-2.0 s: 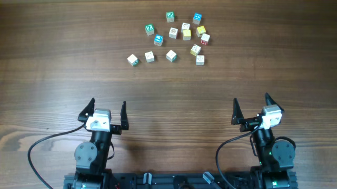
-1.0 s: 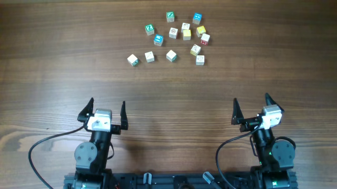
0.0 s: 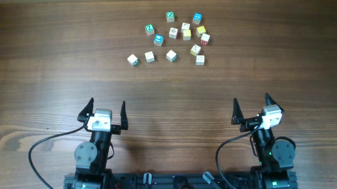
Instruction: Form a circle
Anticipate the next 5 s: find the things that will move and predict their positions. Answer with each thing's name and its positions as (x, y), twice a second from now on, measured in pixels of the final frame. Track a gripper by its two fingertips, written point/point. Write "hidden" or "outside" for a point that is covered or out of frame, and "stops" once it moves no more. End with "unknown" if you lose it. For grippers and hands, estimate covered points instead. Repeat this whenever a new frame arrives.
robot's left gripper: (94, 99)/(123, 102) (94, 99)/(123, 102) (94, 99)/(123, 102) (94, 99)/(123, 102) (93, 99)/(122, 102) (95, 96)/(123, 98) (95, 48)/(124, 46) (119, 13)/(145, 8) (150, 21)/(150, 21) (160, 32)/(162, 32) (156, 39)/(167, 39)

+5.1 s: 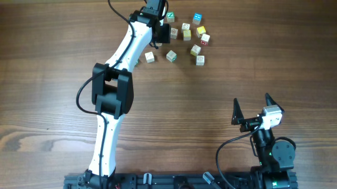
robot's left gripper: (156, 36)/(168, 37) (165, 23)/(174, 24) (167, 32)/(180, 33) (172, 31)/(179, 32) (174, 26)/(180, 27) (144, 6)/(151, 6) (142, 57)/(148, 57) (162, 86)/(167, 86) (158, 86)/(163, 84) (157, 87)/(164, 85) (155, 88)/(168, 84)

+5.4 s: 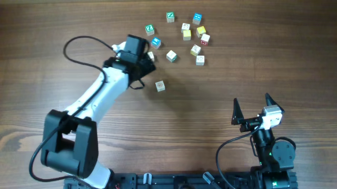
yellow letter block: (201, 32) (201, 32) (201, 32) (201, 32) (201, 32) hidden hidden hidden hidden (204, 53) (183, 84)
robot's left gripper: (133, 74)/(150, 64) (102, 82)/(121, 67) (99, 77)/(99, 77) (98, 77)/(98, 77) stops
robot's right gripper: (236, 99)/(265, 94) (236, 99)/(265, 94) (236, 97)/(265, 92) (234, 16)/(265, 13) (215, 10)/(232, 12) (197, 32)/(213, 33) (196, 31)/(209, 29) (199, 30)/(206, 29) (202, 18)/(207, 17) (204, 52)/(209, 51) (178, 83)/(183, 81)

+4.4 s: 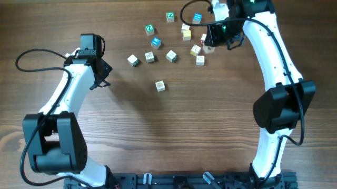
yellow letter block: (209, 47) (187, 78) (175, 90) (174, 90) (174, 90) (174, 90) (174, 90) (174, 90) (172, 89) stops
robot's right gripper: (206, 43)/(212, 42) (182, 78)/(187, 76) (170, 89)/(174, 87) (170, 87)/(175, 84) (170, 83)/(179, 79) (191, 94)/(191, 94) (182, 98)/(182, 98) (177, 95)/(178, 95) (176, 94)/(176, 94) (180, 97)/(180, 97) (183, 66)/(184, 66)

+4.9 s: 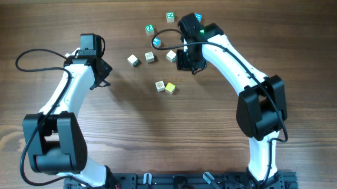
robot's left gripper: (96, 78)/(100, 75) (96, 78)/(99, 75) (96, 78)/(100, 75) (96, 78)/(99, 75) (98, 77)/(98, 77) (99, 77)/(99, 77) (83, 25)/(83, 25) (159, 1)/(159, 1) (195, 22)/(197, 22) (187, 30)/(199, 29) (184, 32)/(195, 31)
robot's right gripper: (184, 70)/(184, 70) (164, 65)/(181, 63) (168, 63)/(187, 60) (178, 50)/(178, 50) (212, 25)/(212, 25) (274, 24)/(299, 35) (275, 15)/(299, 28) stops

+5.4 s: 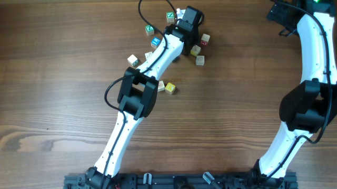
robot's left gripper: (184, 36)/(194, 36) (184, 33)/(194, 32) (185, 33)/(192, 32) (183, 33)/(190, 33) (165, 32)/(172, 32) (157, 81)/(163, 81) (160, 109)/(165, 111) (149, 107)/(154, 108) (153, 102)/(158, 103) (152, 99)/(162, 101) (152, 103)/(158, 104)

